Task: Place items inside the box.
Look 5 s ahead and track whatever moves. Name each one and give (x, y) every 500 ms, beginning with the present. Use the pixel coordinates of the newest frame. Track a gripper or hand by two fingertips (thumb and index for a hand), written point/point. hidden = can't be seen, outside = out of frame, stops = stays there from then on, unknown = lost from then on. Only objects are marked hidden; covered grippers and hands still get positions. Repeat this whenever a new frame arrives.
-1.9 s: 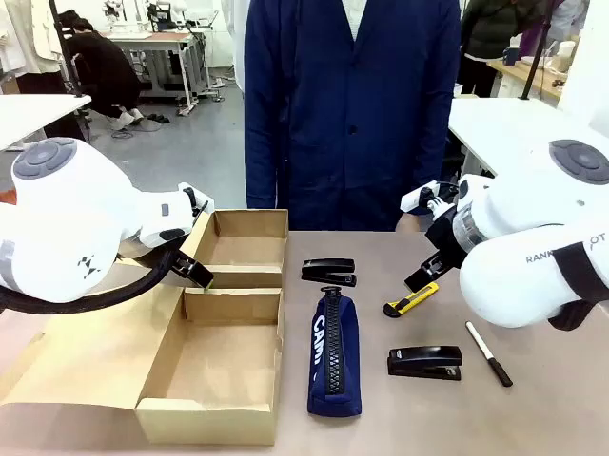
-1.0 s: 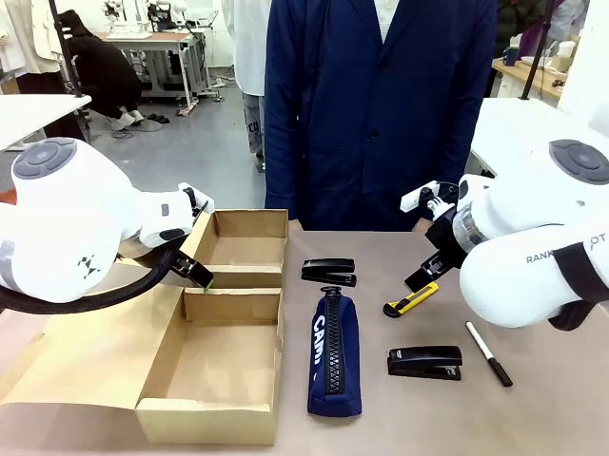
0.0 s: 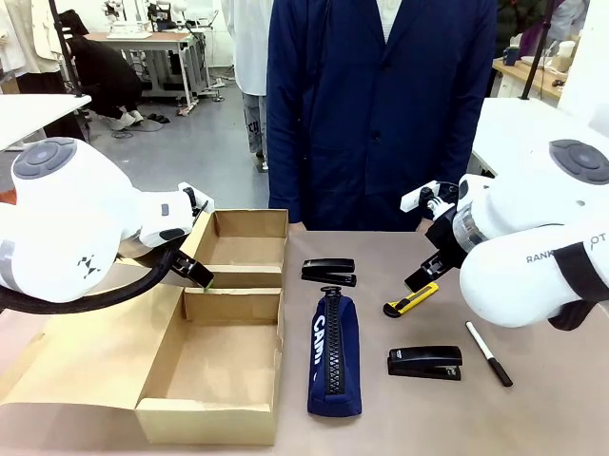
light grey pencil case: hidden hidden (496, 268) (496, 268) (496, 268) (496, 268) (473, 256) (444, 242) (415, 227) (341, 202) (252, 210)
hand on the left: (304, 237)/(295, 253) (302, 237)/(292, 253) (299, 237)/(290, 253) (298, 236)/(289, 253) (297, 236)/(288, 253) (295, 236)/(286, 253) (312, 224)/(306, 239) (334, 208)/(331, 222) (355, 192)/(357, 205) (329, 177)/(318, 193) (250, 194)/(230, 208)
hand on the right: (417, 237)/(425, 251) (414, 235)/(422, 250) (412, 234)/(420, 249) (410, 233)/(419, 249) (407, 233)/(416, 247) (401, 213)/(398, 226) (405, 211)/(408, 227) (413, 217)/(428, 235) (422, 222)/(447, 244) (364, 175)/(369, 195) (388, 215)/(394, 222)
robot's left gripper: (204, 282)/(172, 261) (200, 212)/(165, 205) outside outside outside stops
robot's right gripper: (437, 261)/(405, 282) (474, 215)/(436, 211) outside outside outside outside outside outside outside outside outside

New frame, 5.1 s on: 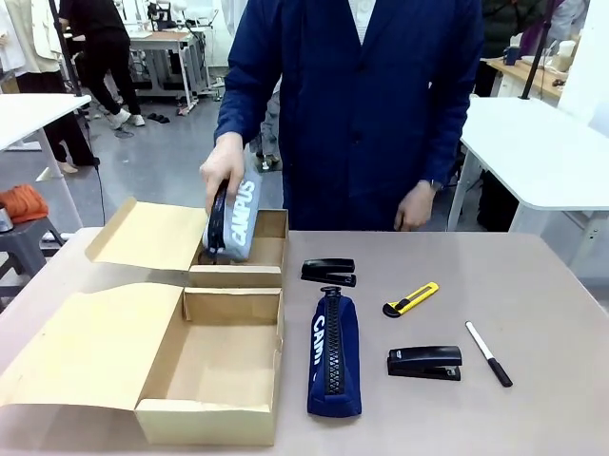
light grey pencil case: (233, 213) (231, 241) stops
hand on the left: (231, 199)/(209, 212) (233, 238)/(213, 252) (232, 252)/(211, 261) (246, 229)/(221, 241) (256, 223)/(242, 236) outside outside outside (322, 236)/(310, 251) (324, 250)/(311, 264) (324, 236)/(311, 248)
hand on the right: (397, 227)/(404, 231) (404, 236)/(412, 247) (394, 234)/(402, 247) (388, 233)/(396, 246) outside outside outside outside outside outside outside
robot's right gripper: outside (571, 283)/(542, 246) (569, 287)/(538, 250) (414, 339)/(371, 321) (381, 316)/(331, 300) (395, 322)/(342, 307) (359, 331)/(308, 321) (360, 349)/(310, 342) (340, 352)/(329, 350) (336, 353)/(335, 353) (340, 355)/(336, 354)

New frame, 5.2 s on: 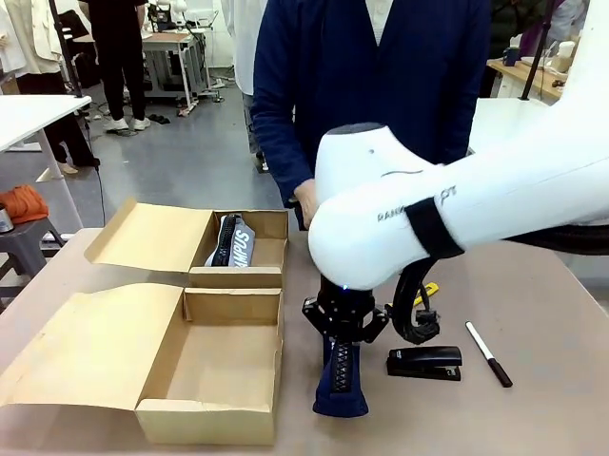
navy pencil case: (341, 353) (344, 350) (290, 336) (236, 323) (231, 334) (238, 348) (243, 350) (245, 349) stops
hand on the left: (324, 220)/(310, 232) (273, 221)/(250, 226) outside outside outside outside outside outside outside outside outside
robot's right gripper: (342, 352)/(338, 351) (345, 340)/(340, 339) (317, 320)/(312, 318) (237, 308)/(233, 307) (233, 328)/(229, 328) (243, 348)/(239, 347) (266, 349)/(223, 344) (269, 349)/(217, 343) (273, 338)/(218, 334) (312, 322)/(251, 322) (327, 317)/(266, 311)

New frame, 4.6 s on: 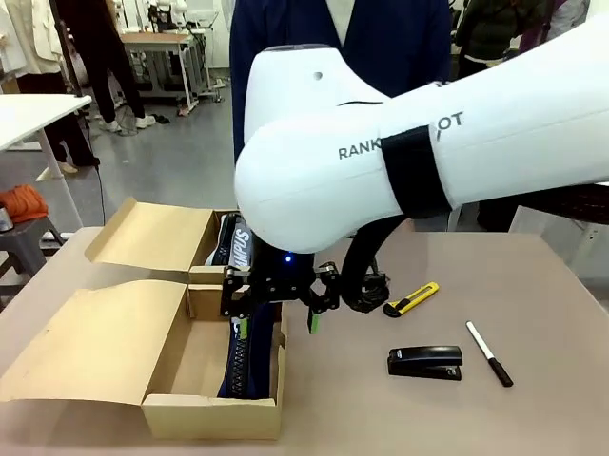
yellow utility knife: (410, 299) (410, 299) (410, 299) (416, 281) (327, 231) (246, 236) (248, 249) (249, 257) stops
hand on the left: outside outside (400, 279)/(418, 285) (411, 276)/(432, 282) (333, 225)/(326, 230) (257, 224)/(248, 236) (282, 225)/(273, 232) outside outside outside outside
hand on the right: outside outside (418, 233)/(426, 246) (421, 234)/(429, 247) (422, 234)/(429, 249) (420, 236)/(427, 251) (406, 234)/(414, 249) (391, 233)/(400, 247) (386, 233)/(395, 247) (388, 233)/(397, 247) (382, 223)/(386, 228)
robot's right gripper: (308, 328)/(246, 329) (356, 312)/(297, 296) (567, 242)/(565, 172) outside outside outside outside outside (493, 282)/(470, 273) (474, 289)/(448, 294) (470, 309)/(461, 336)

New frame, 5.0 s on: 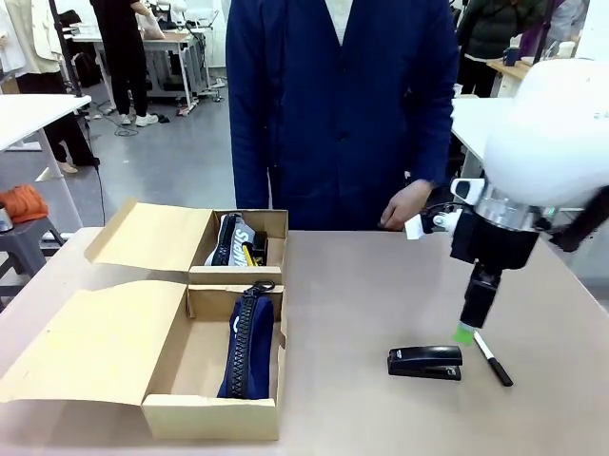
white pen with black cap: (489, 354) (489, 354) (480, 333) (456, 280) (382, 240) (296, 205) (276, 229) (279, 252) (282, 256) stops
hand on the left: outside outside outside (300, 228)/(289, 236) (291, 213)/(282, 222) (279, 195)/(274, 205) (278, 223)/(271, 231) (283, 226)/(275, 234) (300, 205)/(300, 215) outside outside
hand on the right: (382, 223)/(386, 228) (429, 290)/(445, 310) (453, 313)/(474, 336) (445, 271)/(459, 278) (417, 239)/(427, 245) (384, 209)/(391, 220) outside outside (393, 235)/(402, 247) (387, 233)/(396, 246) (385, 230)/(394, 243)
robot's right gripper: (470, 309)/(461, 336) outside outside outside (457, 289)/(461, 307) (403, 316)/(405, 347) (419, 341)/(422, 375) (425, 363)/(427, 383) (426, 369)/(427, 380) (426, 367)/(427, 380) (427, 356)/(420, 364)

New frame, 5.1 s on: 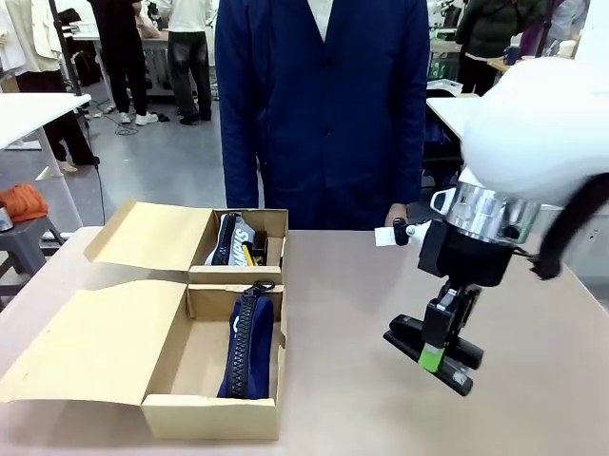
large black stapler: (434, 352) (441, 365) (342, 355) (243, 345) (197, 342) (231, 349) (264, 356) (298, 364) (331, 371) (352, 377) (354, 357)
cardboard box with lid: (195, 243) (195, 243) (195, 243) (195, 243) (199, 243) (208, 244) (217, 245) (225, 245) (234, 246) (240, 247) (241, 248)
hand on the right: (385, 229)/(394, 242) (389, 233)/(398, 247) (368, 221)/(376, 234) (347, 210)/(354, 221) (330, 207)/(336, 217) (318, 215)/(324, 226) (306, 223)/(311, 236) (294, 232)/(299, 246) (281, 240)/(287, 255) (276, 249)/(283, 262) (303, 237)/(311, 248)
robot's right gripper: (433, 357)/(423, 365) (441, 367)/(429, 377) (254, 324)/(229, 326) (195, 347)/(171, 348) (199, 342)/(175, 343) (202, 343)/(178, 344) (245, 343)/(220, 334) (312, 361)/(287, 350) (312, 361)/(287, 350) (312, 361)/(287, 350) (351, 357)/(329, 341)

